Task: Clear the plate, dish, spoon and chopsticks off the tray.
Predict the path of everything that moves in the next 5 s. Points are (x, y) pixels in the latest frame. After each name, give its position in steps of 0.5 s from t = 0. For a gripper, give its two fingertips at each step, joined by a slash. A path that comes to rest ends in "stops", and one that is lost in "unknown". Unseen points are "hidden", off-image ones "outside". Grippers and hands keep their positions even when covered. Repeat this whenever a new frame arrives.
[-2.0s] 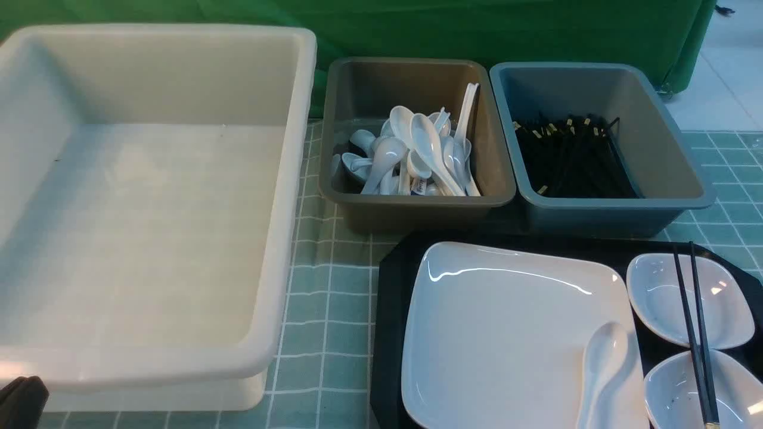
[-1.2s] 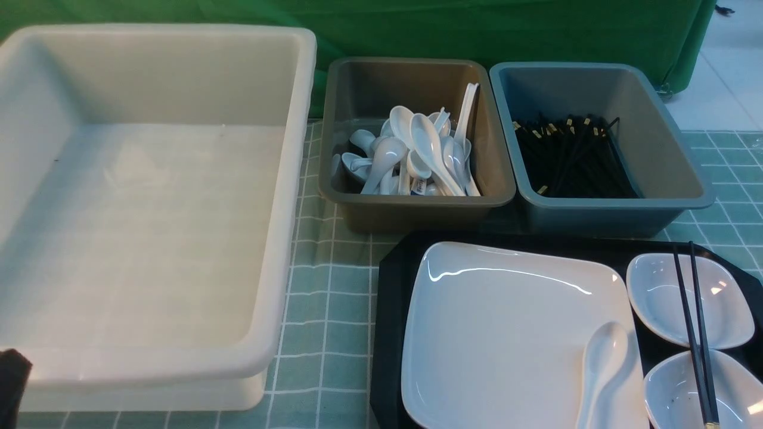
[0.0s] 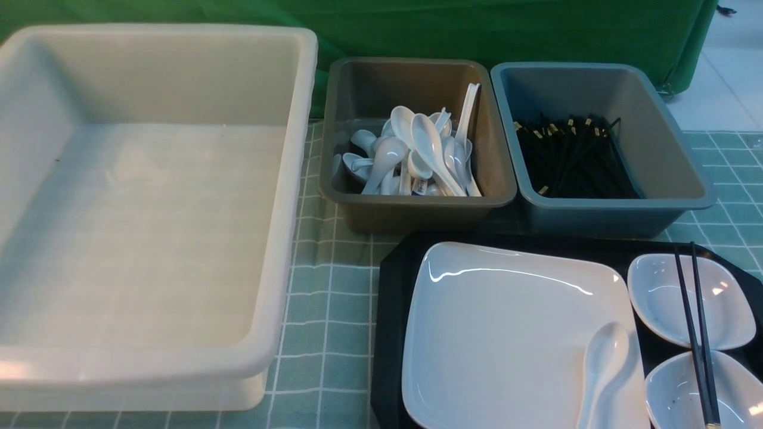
black chopsticks: (700, 343) (700, 343) (700, 343) (700, 343) (711, 328) (708, 214) (657, 97) (598, 134) (591, 155) (588, 163) (588, 163)
robot's left gripper: outside (205, 338)/(205, 338) (234, 364)/(234, 364) (236, 353)/(236, 353) (236, 351)/(237, 351) (242, 339)/(243, 339) (256, 348)/(257, 348) (263, 347)/(264, 347) (373, 354)/(373, 355) (585, 413)/(602, 423) (580, 407)/outside
robot's right gripper: outside outside (707, 379)/(748, 384) (672, 396)/(721, 401) (692, 394)/(707, 396) (695, 282)/(710, 284) (632, 64)/(644, 66) (595, 126)/(627, 131) (746, 136)/(749, 135) outside outside

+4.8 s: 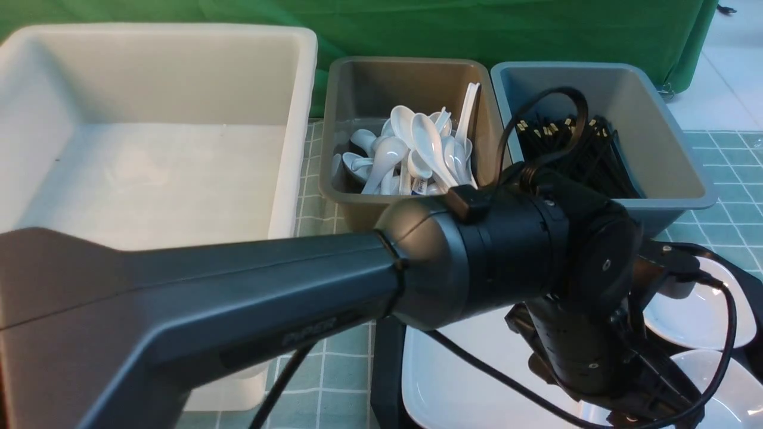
white soup spoon: hidden hidden (531, 298) (466, 220) (428, 174) stops
small white dish: (707, 399) (705, 399) (713, 405) (713, 405) (713, 405) (713, 405) (713, 405) (730, 349) (726, 226) (410, 96) (242, 218)
robot's left gripper: (591, 395)/(639, 426) outside (557, 312)/(560, 314) (407, 125)/(417, 123) (385, 199)/(393, 199) (346, 313)/(346, 313) (303, 306)/(304, 306) (259, 292)/(260, 292) (98, 230)/(99, 230) (12, 169)/(13, 169) outside
robot's right gripper: outside outside outside outside outside outside/(756, 421) outside outside (712, 236)/(718, 234) (327, 85)/(331, 81) (145, 244)/(148, 240)

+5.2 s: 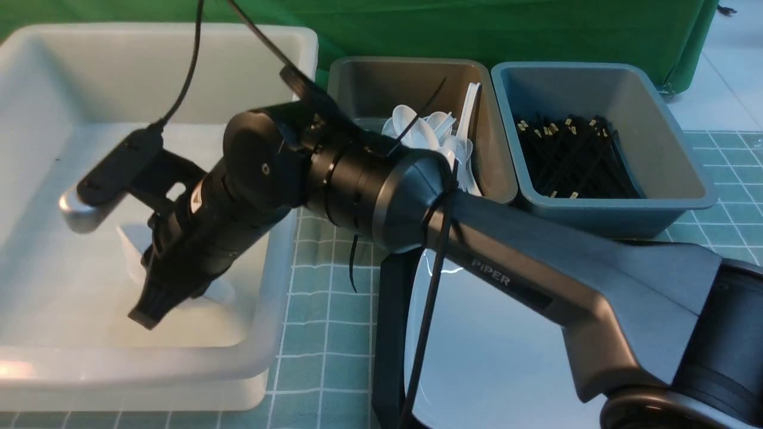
small white dish: (175, 267) (160, 316) (163, 310) (183, 310) (188, 315) stops
small white dish: hidden hidden (691, 300) (691, 300) (697, 297) (686, 227) (477, 133) (203, 180) (189, 278) (181, 307) (179, 309)
robot's left gripper: outside outside outside outside outside outside outside outside outside outside (99, 210)/(100, 210)
robot's right gripper: (152, 283)/(158, 275) (157, 287)/(180, 260) (607, 49)/(609, 47) (680, 343)/(723, 320) (655, 348)/(688, 326) (678, 308)/(684, 303) (445, 70)/(451, 65) (139, 215)/(145, 209) (145, 306)/(158, 288) (249, 240)/(270, 210) (735, 203)/(741, 202)

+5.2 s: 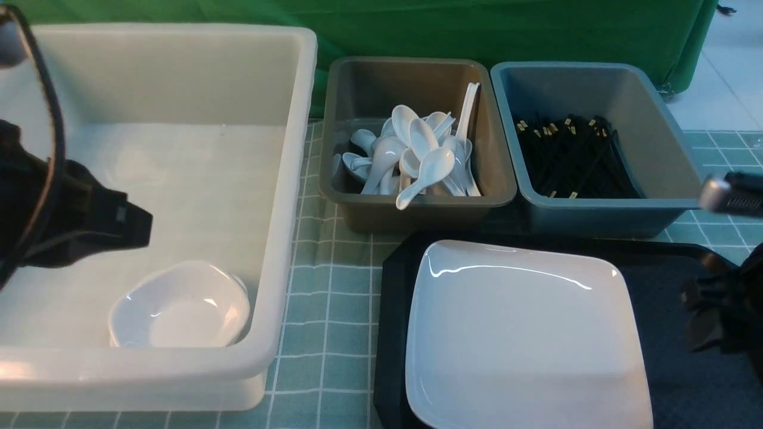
white square plate: (527, 340) (527, 340) (607, 340) (626, 340) (631, 339) (653, 334) (640, 327) (593, 321) (582, 311) (556, 260) (523, 200)
robot's left gripper: (143, 228)/(144, 228) (258, 278)/(259, 278) (399, 342)/(400, 342) (480, 343)/(510, 353) (500, 369)/(551, 379) (536, 367)/(543, 368) (531, 312)/(534, 313) (500, 264)/(502, 264) (503, 241)/(505, 241) (497, 215)/(499, 216) (486, 146)/(489, 147)
robot's right gripper: (690, 334)/(721, 336) (624, 359)/(653, 363) (731, 353)/(746, 358) (730, 349)/outside outside outside outside outside outside stops

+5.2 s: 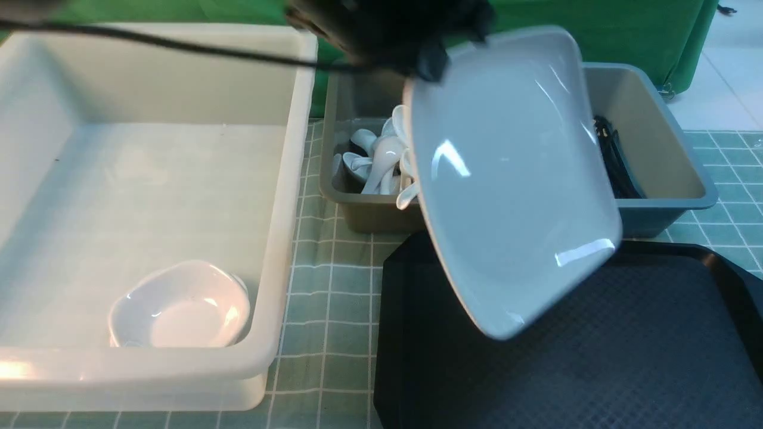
white square plate: (510, 176) (244, 33) (94, 64) (139, 134) (160, 154) (181, 174) stops
robot's left gripper: (423, 57)/(426, 58) outside outside (33, 96)/(35, 94) (59, 178)/(71, 170) (71, 83)/(77, 79) outside outside outside outside (13, 388)/(14, 388)

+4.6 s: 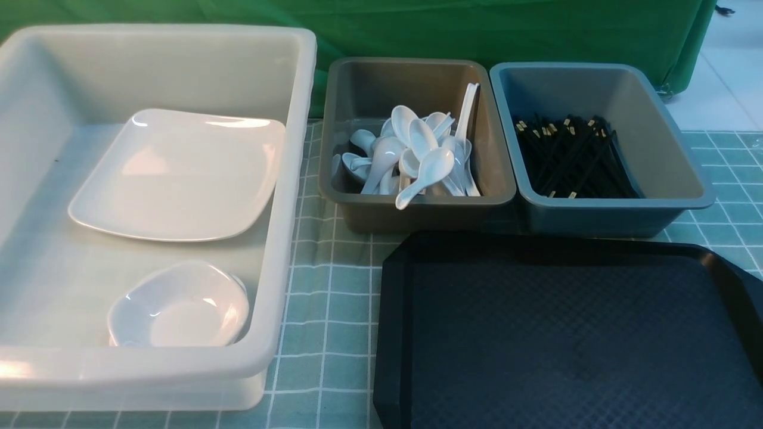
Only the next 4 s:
robot's left gripper: outside (14, 390)/(16, 390) stops

